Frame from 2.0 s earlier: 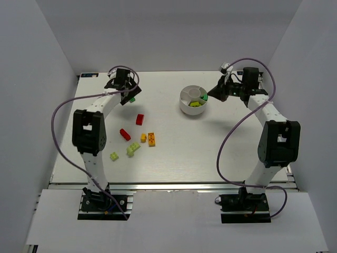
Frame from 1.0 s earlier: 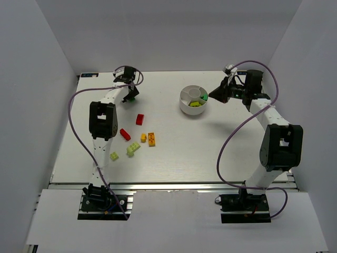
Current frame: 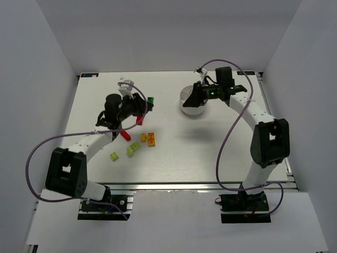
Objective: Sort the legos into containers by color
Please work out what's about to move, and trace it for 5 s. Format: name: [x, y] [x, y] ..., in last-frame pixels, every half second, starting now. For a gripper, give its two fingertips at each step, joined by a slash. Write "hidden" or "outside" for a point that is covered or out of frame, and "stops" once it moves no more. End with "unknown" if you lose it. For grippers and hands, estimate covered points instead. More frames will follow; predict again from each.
dark green lego brick: [151, 101] [164, 107] [167, 108] [169, 107] [181, 97] [203, 85] [204, 90] [203, 92] [203, 91] stops
robot's left gripper: [148, 104]/[152, 104] [163, 109]/[167, 111] [166, 110]/[169, 112] [163, 110]/[170, 113] [149, 114]/[162, 114] [141, 122]/[153, 118] [136, 125]/[148, 119] [135, 125]/[147, 120] [133, 127]/[145, 121] [127, 125]/[129, 123] [114, 137]/[125, 125]
robot's right gripper: [183, 105]/[185, 104] [174, 101]/[178, 102] [165, 106]/[170, 108] [167, 108]/[167, 108] [185, 92]/[187, 91] [204, 82]/[206, 82] [206, 85]/[208, 85] [204, 87]/[206, 87] [202, 87]/[208, 88] [208, 85]/[218, 81] [200, 102]/[200, 101]

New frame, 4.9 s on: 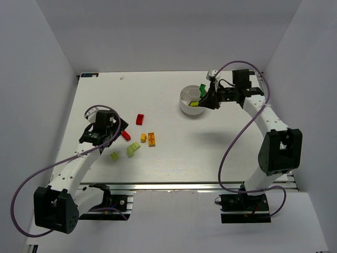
long red lego brick: [125, 134] [125, 134] [125, 134] [125, 134] [125, 134] [127, 134] [130, 120] [156, 99] [179, 87] [191, 82] [196, 85]
robot's left gripper: [113, 137]/[125, 124] [111, 137]/[122, 125] [110, 137]/[120, 126] [114, 135]/[124, 127] [120, 133]/[125, 128] [124, 131]/[127, 128] [127, 113]/[131, 110] [160, 88]/[163, 87] [183, 77]/[186, 77] [194, 75]/[197, 76] [195, 79]/[198, 80]
robot's right gripper: [198, 104]/[199, 102] [188, 117]/[190, 110] [188, 117]/[191, 111] [188, 117]/[191, 111] [188, 118]/[191, 112] [188, 118]/[191, 112] [187, 115]/[190, 110] [206, 89]/[206, 89] [210, 90]/[210, 90] [212, 92]/[212, 92] [213, 93]/[213, 93]

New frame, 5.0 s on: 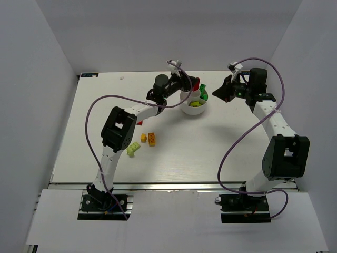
long red lego brick: [196, 84] [196, 89] [196, 93] stops
red lego brick: [140, 119] [140, 119] [140, 119] [140, 119] [140, 119] [140, 119] [140, 119] [141, 118] [150, 113] [172, 98] [195, 82]
robot's left gripper: [195, 78]/[198, 79] [195, 81]/[198, 82] [194, 82]/[201, 85] [165, 80]/[173, 80] [135, 112]/[147, 111] [135, 112]/[145, 112] [135, 116]/[144, 116] [137, 118]/[143, 118] [158, 99]/[163, 99] [193, 82]/[197, 83] [196, 78]/[200, 79]
robot's right gripper: [213, 93]/[213, 93] [213, 93]/[213, 93] [213, 93]/[213, 93] [204, 109]/[210, 99] [199, 118]/[202, 106] [199, 118]/[202, 107] [199, 118]/[202, 107] [199, 118]/[202, 107] [202, 109]/[202, 109] [209, 101]/[209, 101] [209, 100]/[209, 100]

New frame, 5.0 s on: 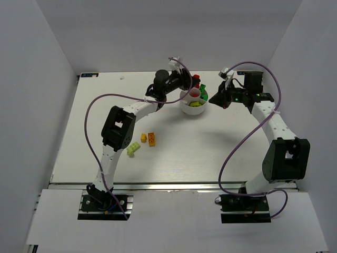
red lego brick: [196, 81] [196, 83] [196, 88] [196, 91] stops
long orange lego brick: [152, 139] [152, 139] [152, 139] [152, 139] [152, 139] [152, 139] [152, 139] [152, 139] [151, 139] [151, 135] [158, 116]
robot's left gripper: [196, 78]/[200, 80] [196, 81]/[200, 82] [194, 83]/[199, 85] [191, 82]/[197, 84] [136, 89]/[151, 86] [114, 121]/[115, 120] [105, 135]/[110, 129] [106, 136]/[111, 130] [106, 136]/[111, 130] [108, 134]/[113, 129] [120, 129]/[127, 123]
robot's right gripper: [209, 100]/[209, 100] [210, 100]/[210, 100] [210, 100]/[210, 100] [206, 105]/[210, 98] [187, 113]/[187, 107] [150, 142]/[158, 133] [149, 141]/[161, 137] [147, 139]/[157, 136] [147, 138]/[154, 136] [147, 134]/[152, 131] [159, 108]/[162, 104]

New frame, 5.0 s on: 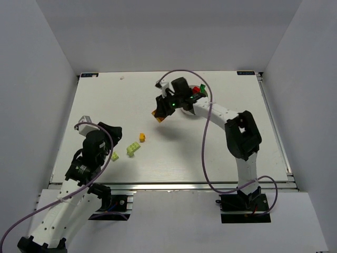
long orange lego brick: [158, 116] [166, 110] [173, 104] [173, 105] [175, 101] [177, 97] [179, 93] [184, 89] [188, 84] [190, 84] [191, 87]
robot's left gripper: [115, 133]/[120, 127] [131, 123]/[140, 116] [154, 110]/[162, 104] [163, 110]/[168, 105] [167, 110]/[172, 107] [169, 108]/[171, 106] [177, 82]/[180, 82] [181, 77]/[184, 77] [186, 79]/[189, 79] [186, 83]/[189, 83] [183, 83]/[191, 83]
robot's right gripper: [155, 116]/[158, 113] [168, 99]/[170, 95] [171, 106]/[172, 101] [171, 108]/[171, 102] [168, 112]/[168, 107] [169, 116]/[169, 102] [193, 91]/[193, 91] [204, 89]/[204, 89] [205, 91]/[205, 91] stops

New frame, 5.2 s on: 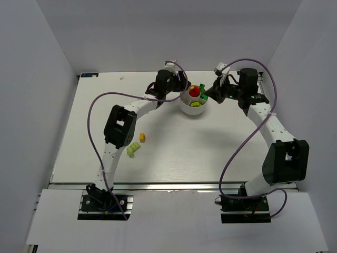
small yellow lego brick: [142, 137] [142, 137] [142, 137] [142, 137] [142, 137] [144, 133] [165, 95] [182, 77] [189, 78] [189, 82] [189, 87]
robot's left gripper: [183, 83]/[190, 83] [148, 77]/[155, 75] [127, 130]/[139, 126] [136, 134]/[145, 133] [137, 135]/[145, 135] [142, 132]/[146, 131] [169, 78]/[173, 77] [180, 75]/[183, 75] [186, 77]/[189, 76] [186, 82]/[189, 82] [185, 86]/[190, 85]
robot's right gripper: [205, 93]/[205, 93] [197, 114]/[200, 100] [184, 125]/[184, 122] [185, 124]/[186, 121] [186, 123]/[187, 120] [189, 121]/[190, 118] [198, 111]/[199, 108] [201, 108]/[203, 105] stops

